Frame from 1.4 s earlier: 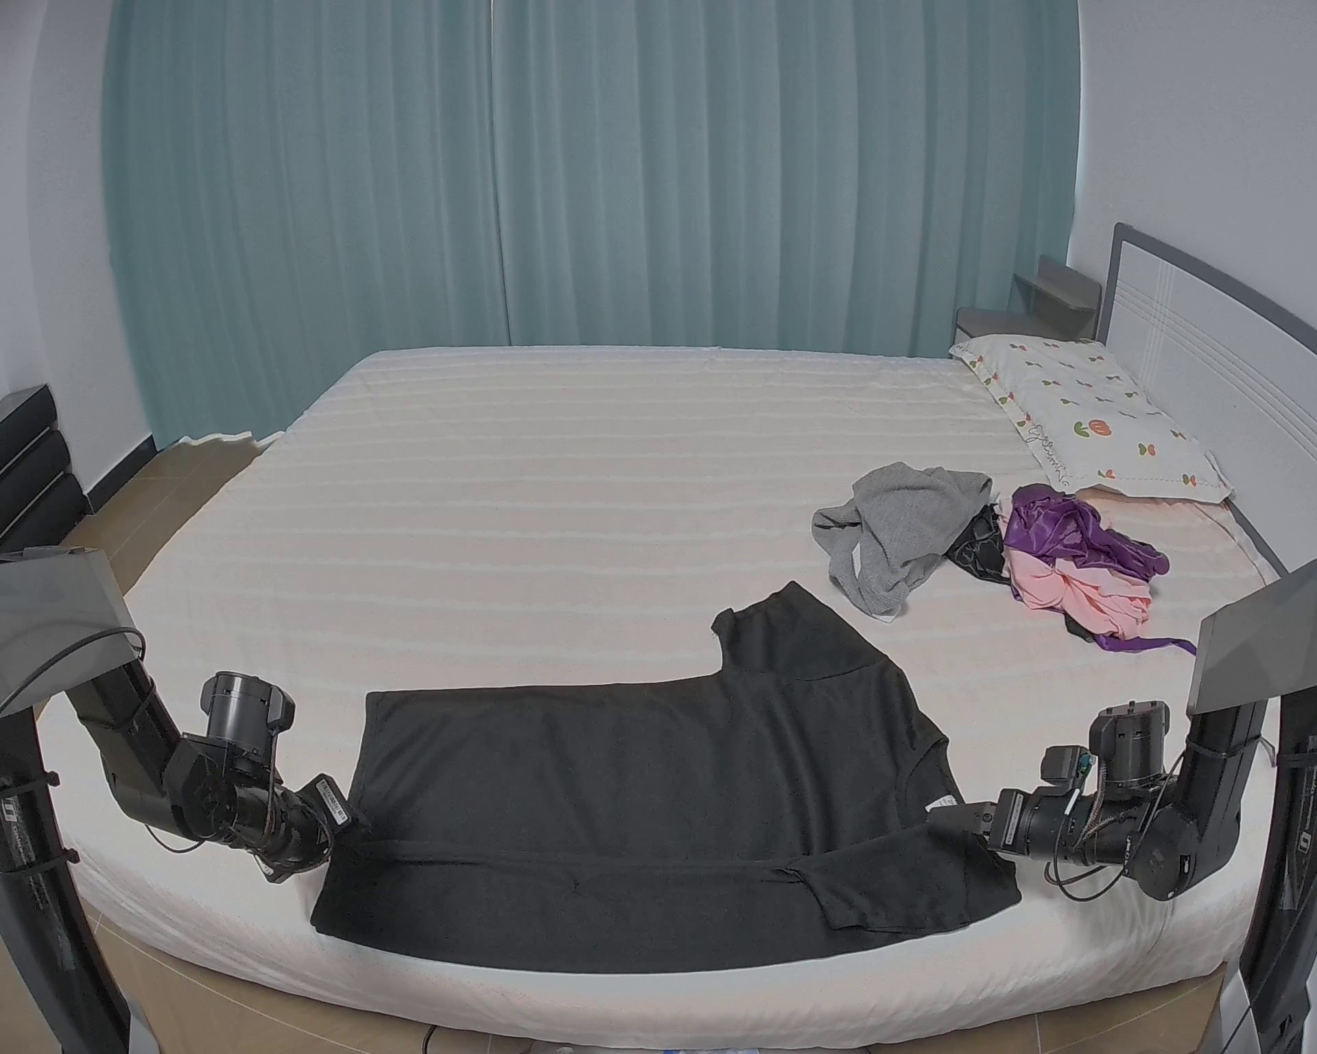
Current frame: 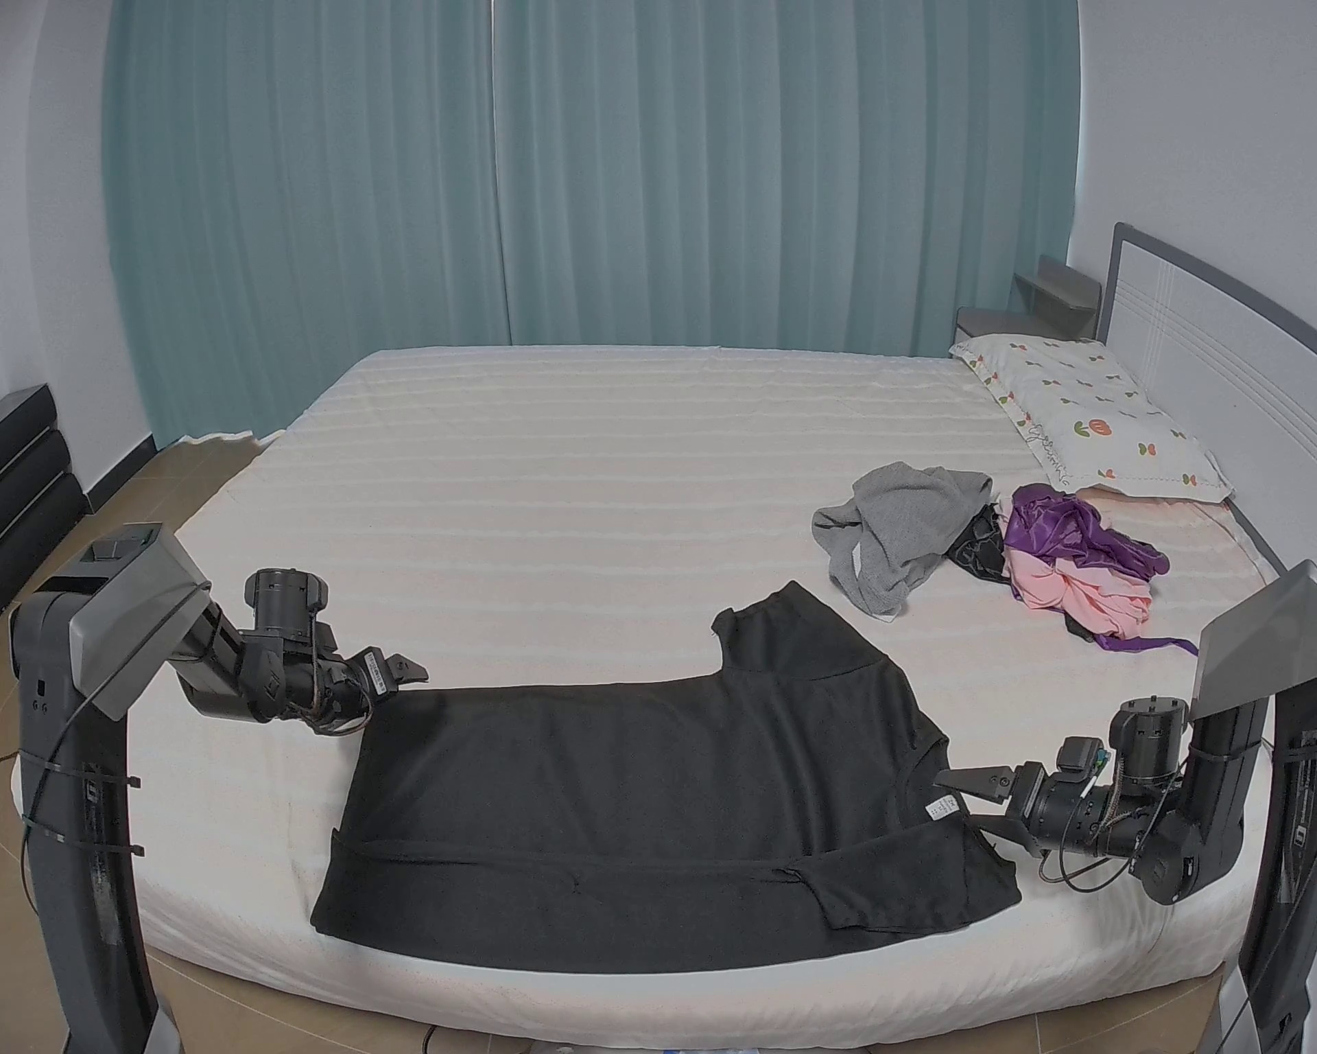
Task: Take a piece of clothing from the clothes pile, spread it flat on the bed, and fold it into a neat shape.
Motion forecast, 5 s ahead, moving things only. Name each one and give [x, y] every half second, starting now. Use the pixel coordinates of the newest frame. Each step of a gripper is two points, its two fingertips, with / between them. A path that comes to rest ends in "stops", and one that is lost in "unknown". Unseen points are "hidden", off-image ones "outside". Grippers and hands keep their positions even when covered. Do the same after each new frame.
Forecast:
robot's left gripper: [364, 713]/[426, 679] [376, 713]/[420, 689] [391, 691]/[394, 688] [380, 685]/[383, 681] [374, 682]/[378, 678] [375, 681]/[379, 678] [376, 681]/[379, 678] [375, 679]/[378, 675] [364, 669]/[367, 665] stops
robot's right gripper: [939, 779]/[972, 819] [937, 788]/[971, 825] [926, 743]/[962, 780] [876, 646]/[925, 690] [841, 610]/[898, 646] [825, 615]/[881, 649] [842, 642]/[859, 652] [869, 632]/[872, 634] [889, 607]/[892, 609] [909, 591]/[912, 593] [914, 601]/[917, 603]

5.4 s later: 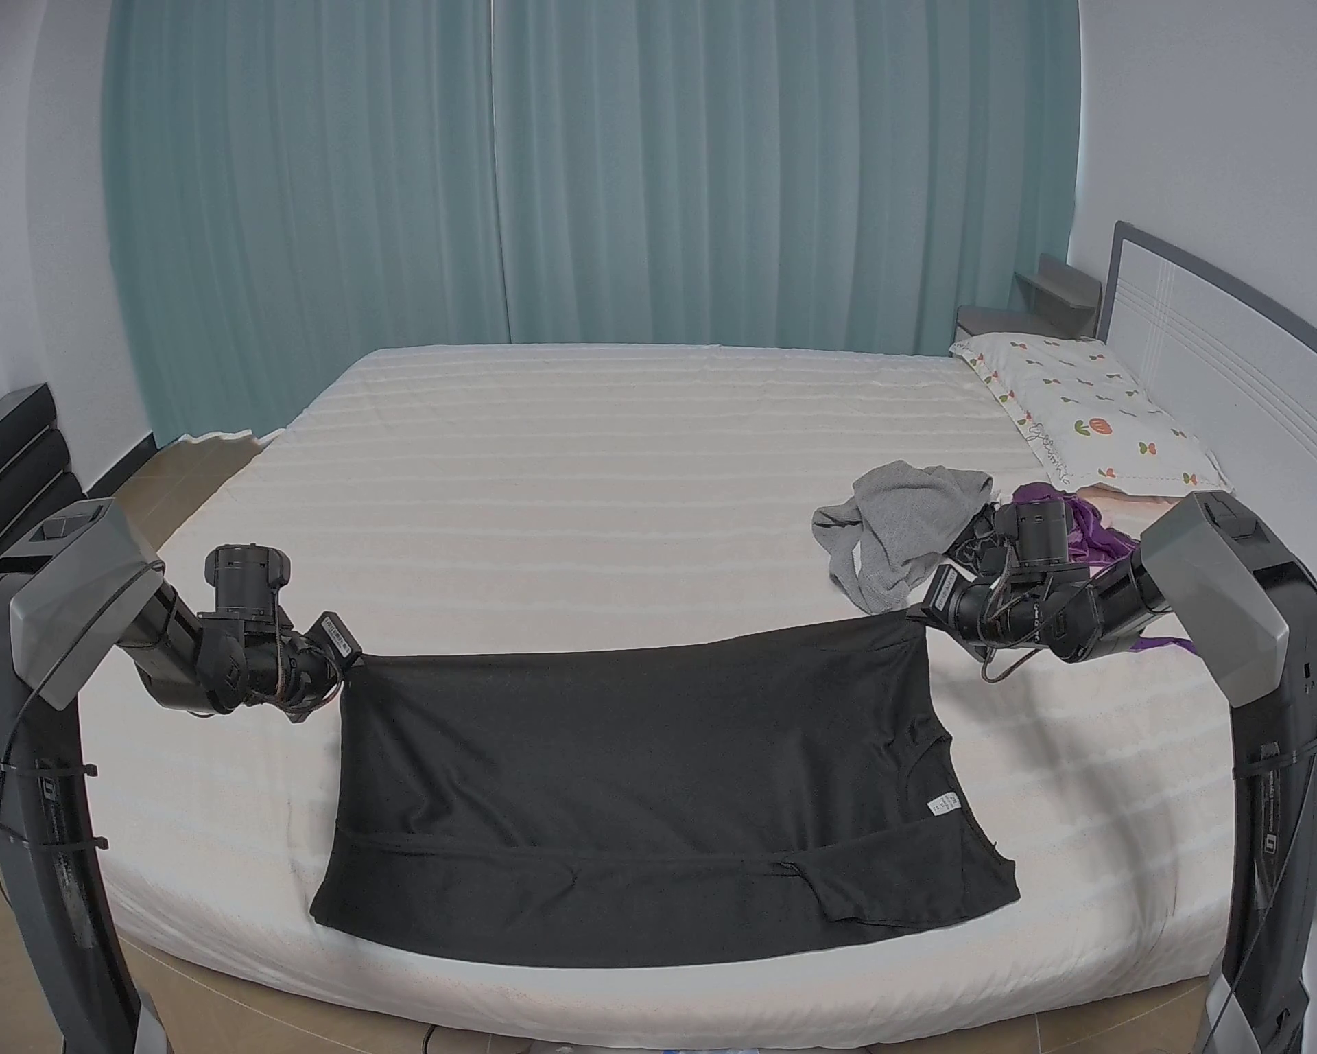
black T-shirt: [663, 797] [663, 811] [667, 839] [669, 851] stops
robot's left gripper: [356, 670]/[359, 666] [347, 689]/[351, 686] [344, 744]/[348, 741] [334, 811]/[381, 778] [328, 780]/[392, 732] [336, 776]/[403, 734] [351, 770]/[356, 767] [351, 760]/[356, 757] [351, 766]/[356, 763] [352, 765]/[359, 761] [326, 785]/[387, 733]
robot's right gripper: [915, 615]/[918, 618] [931, 644]/[933, 647] [945, 719]/[948, 721] [931, 768]/[962, 781] [921, 697]/[974, 739] [913, 700]/[966, 741] [916, 713]/[970, 754] [906, 713]/[961, 753] [928, 719]/[937, 727] [939, 713]/[949, 721] [924, 691]/[969, 747]

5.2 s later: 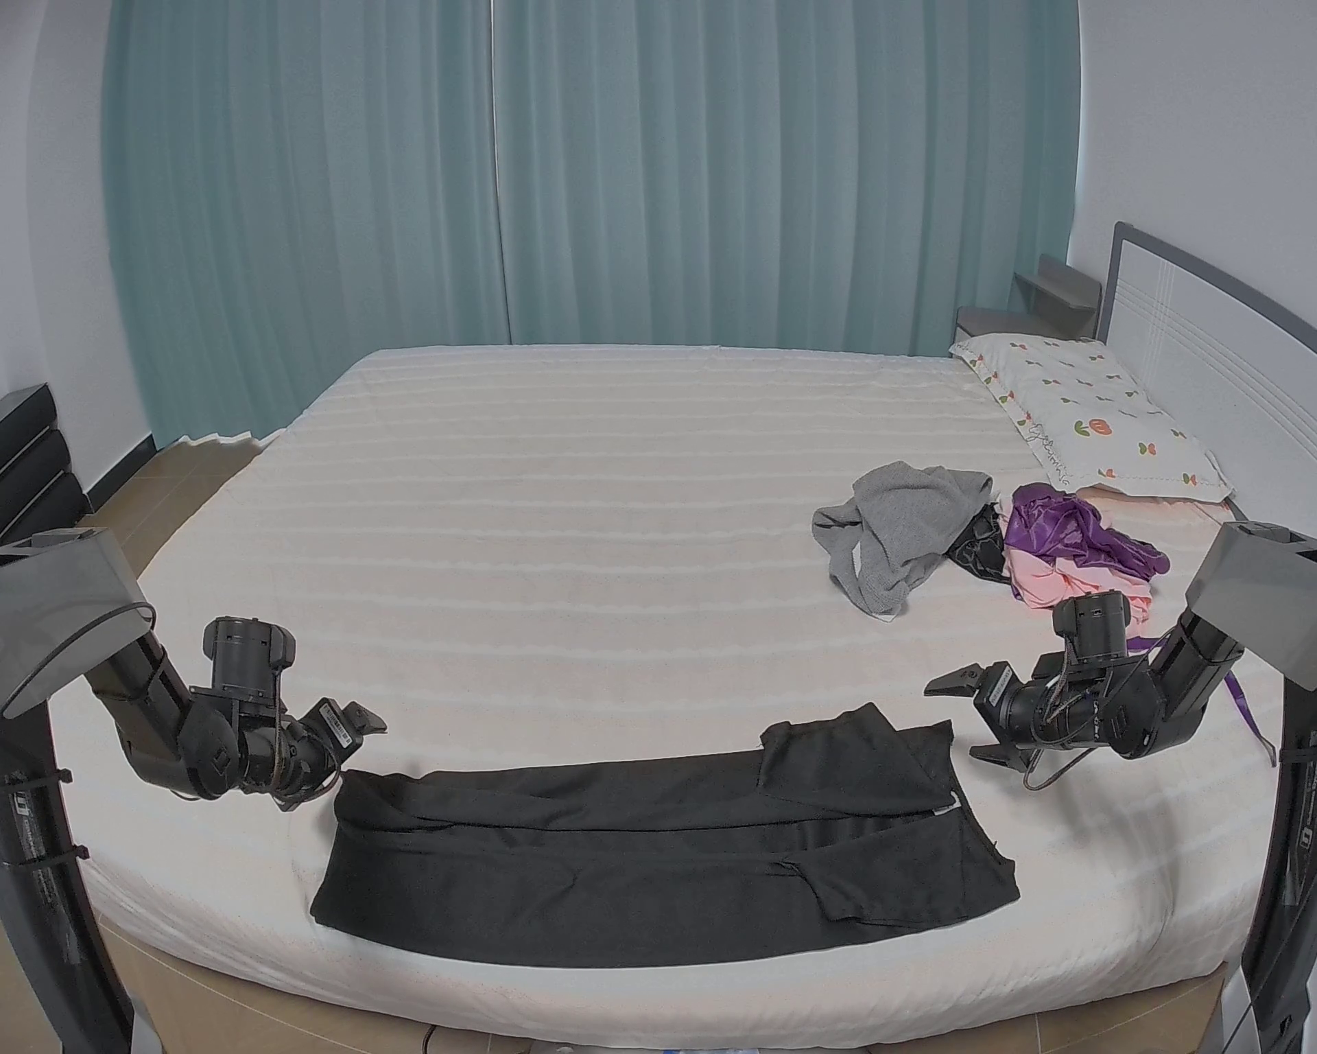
black T-shirt: [669, 852] [669, 811] stops
robot's left gripper: [323, 784]/[383, 730] [323, 834]/[384, 781] [343, 832]/[412, 801] [333, 842]/[402, 815] [342, 860]/[346, 859] [327, 871]/[331, 870] [295, 873]/[358, 846] [324, 778]/[385, 732] [357, 765]/[420, 725] [373, 772]/[377, 770] [343, 785]/[347, 783]

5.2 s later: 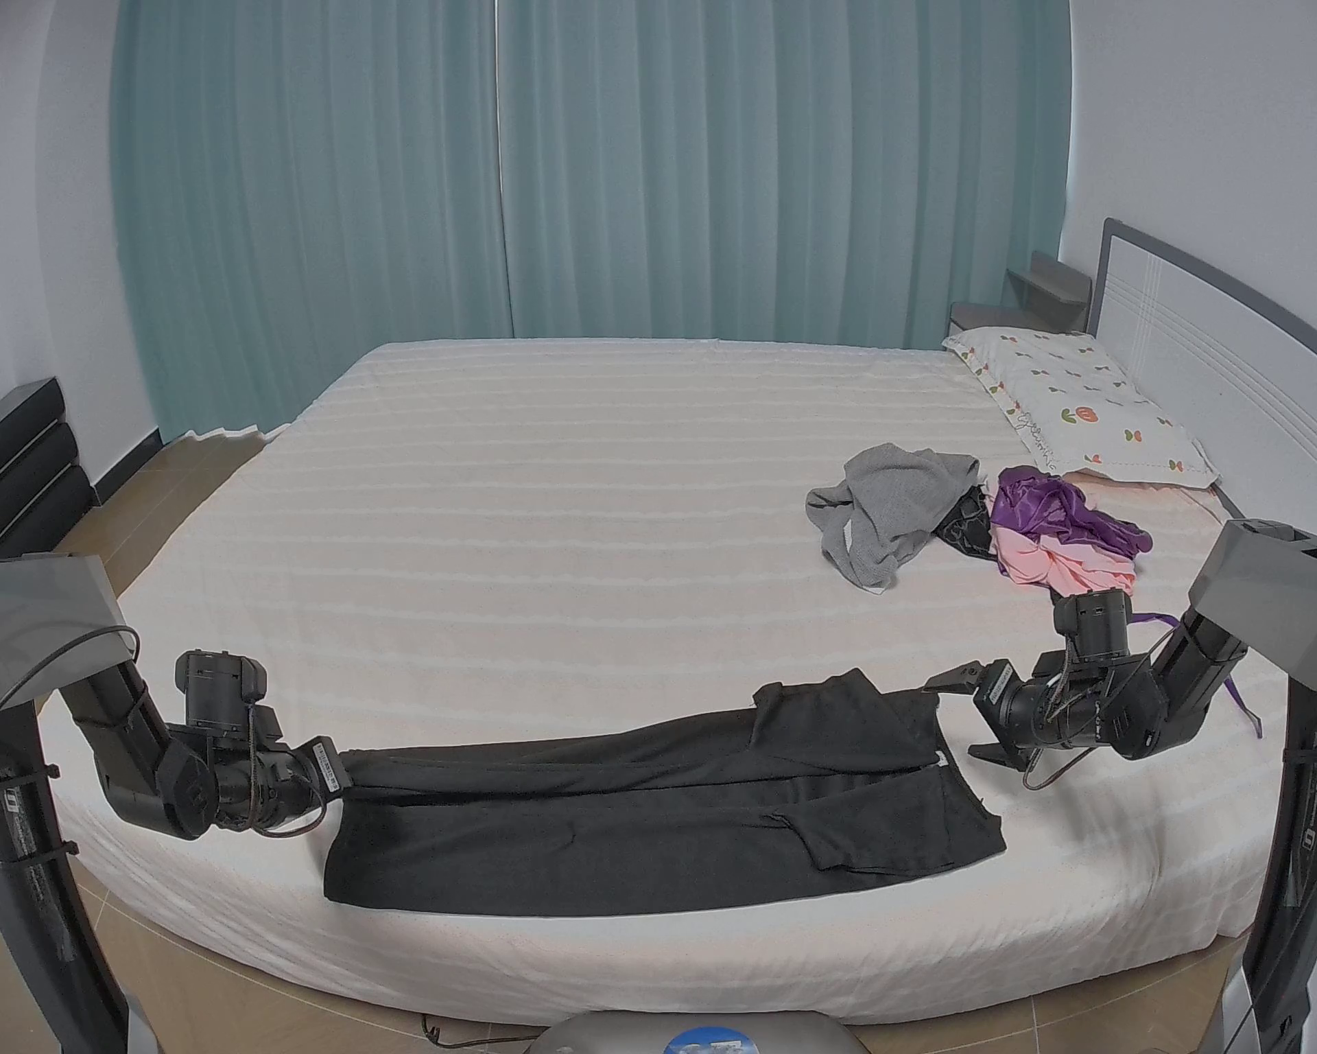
black T-shirt: [665, 809] [665, 809] [665, 809] [664, 809] [661, 807] [661, 807] [661, 807] [657, 791] [653, 771] [651, 766] [654, 781]
robot's left gripper: [344, 783]/[348, 782] [319, 787]/[383, 744] [344, 776]/[393, 743] [350, 736]/[353, 733] [345, 712]/[349, 709] [345, 711]/[349, 709] [346, 711]/[349, 708] [338, 690]/[341, 687] [330, 646]/[333, 642] [320, 631]/[323, 627] [324, 651]/[327, 648]
robot's right gripper: [928, 689]/[971, 749] [919, 682]/[964, 747] [909, 685]/[956, 748] [908, 687]/[958, 749] [901, 705]/[957, 764] [893, 702]/[949, 759] [904, 733]/[916, 744] [922, 692]/[925, 696] [939, 618]/[942, 623] [928, 592]/[930, 597] [926, 609]/[928, 613]

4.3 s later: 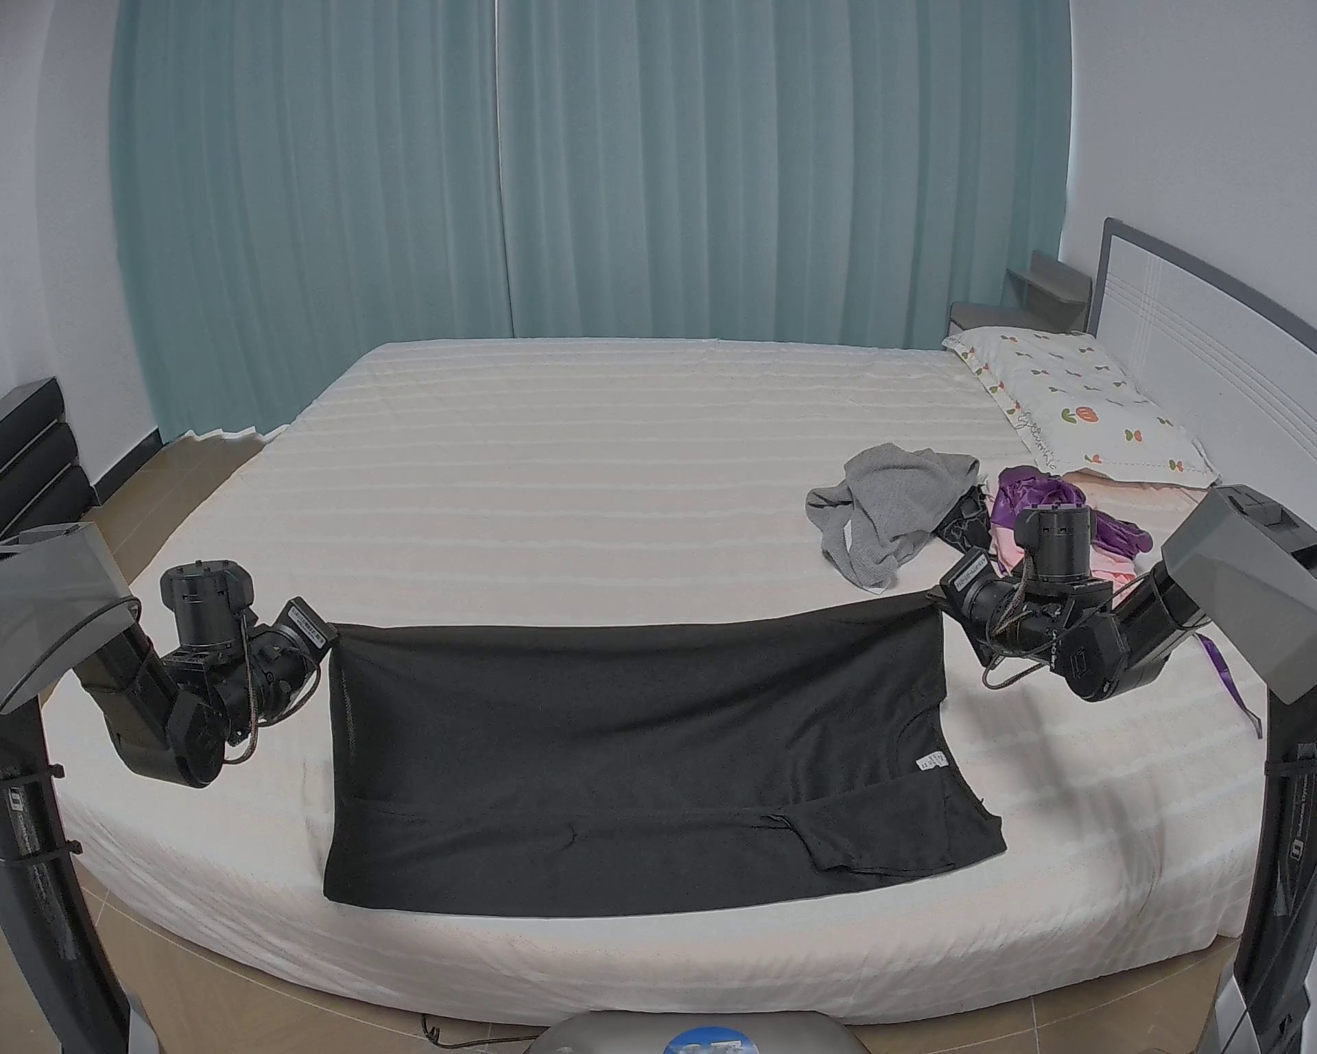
black T-shirt: [650, 760] [653, 775] [655, 791] [656, 787] [654, 772] [653, 756] [652, 758] [654, 781] [659, 800] stops
robot's left gripper: [328, 636]/[330, 633] [325, 640]/[328, 636] [324, 681]/[326, 678] [329, 728]/[332, 726] [340, 646]/[342, 643] [336, 634]/[338, 631] [332, 640]/[335, 637] [323, 673]/[325, 670] [324, 738]/[327, 735] [331, 779]/[335, 775] [309, 787]/[365, 741]
robot's right gripper: [935, 596]/[938, 601] [924, 592]/[926, 597] [932, 650]/[935, 653] [944, 682]/[947, 685] [942, 595]/[945, 599] [942, 589]/[944, 593] [933, 591]/[936, 595] [939, 639]/[942, 643] [945, 709]/[949, 711] [940, 748]/[944, 750] [914, 690]/[972, 731]

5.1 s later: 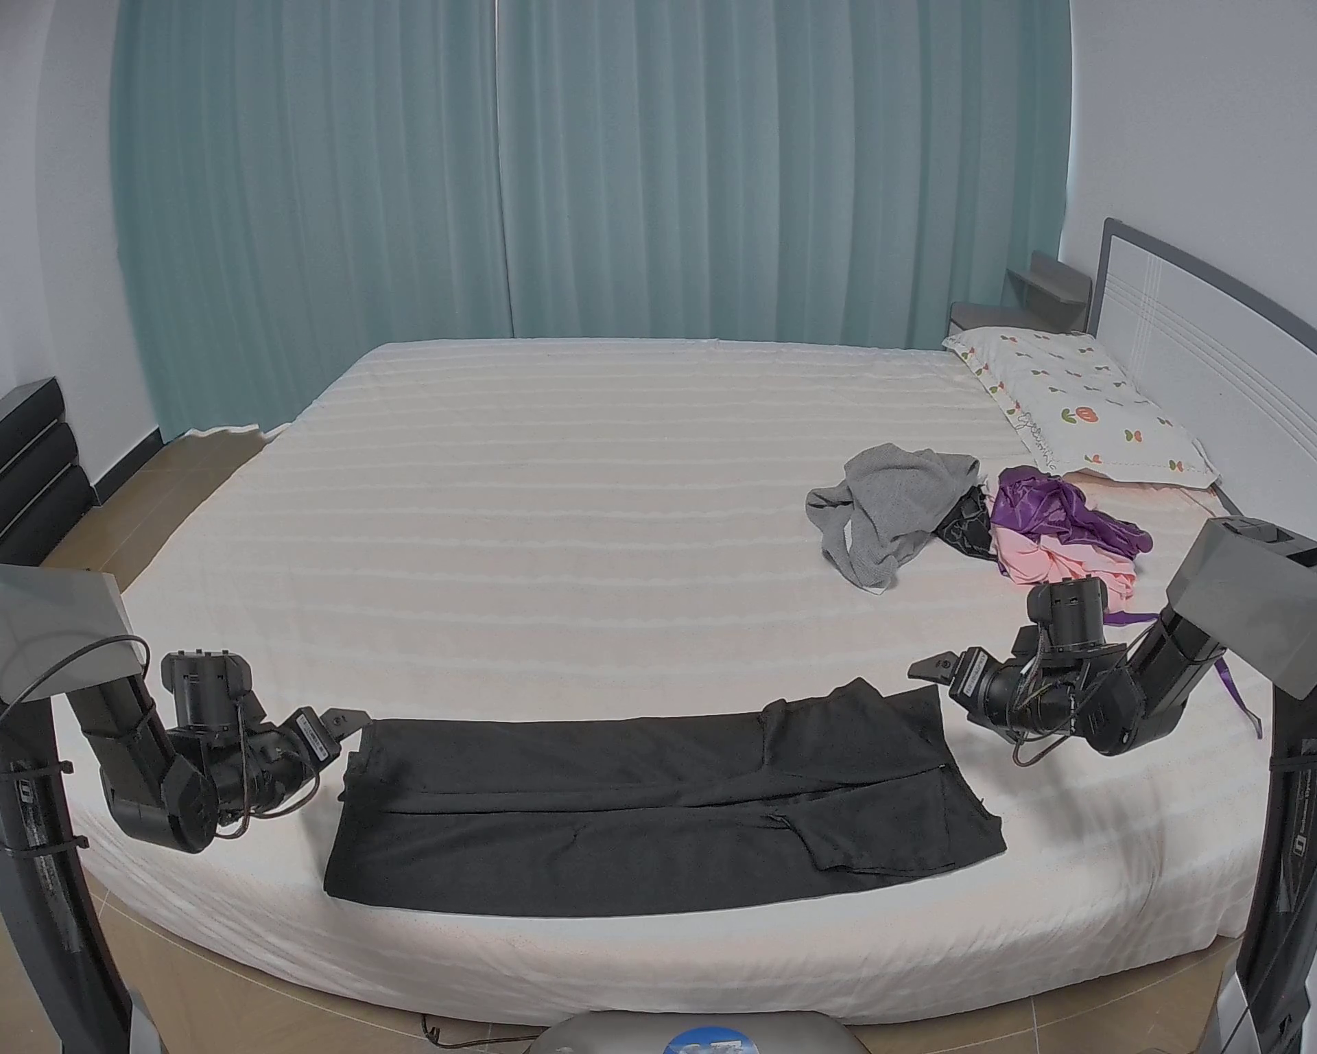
robot's left gripper: [310, 769]/[367, 722] [351, 733]/[409, 690] [360, 732]/[387, 714] [361, 721]/[364, 719] [362, 720]/[365, 718] [362, 721]/[365, 719] [356, 726]/[368, 716] [335, 745]/[385, 690] [332, 735]/[376, 674] stops
robot's right gripper: [914, 674]/[971, 717] [912, 657]/[964, 702] [906, 663]/[953, 712] [894, 668]/[942, 715] [892, 665]/[939, 712] [917, 690]/[921, 694] [926, 686]/[933, 693] [907, 644]/[955, 689] [863, 708]/[921, 731] [856, 710]/[916, 726] [890, 739]/[907, 741]

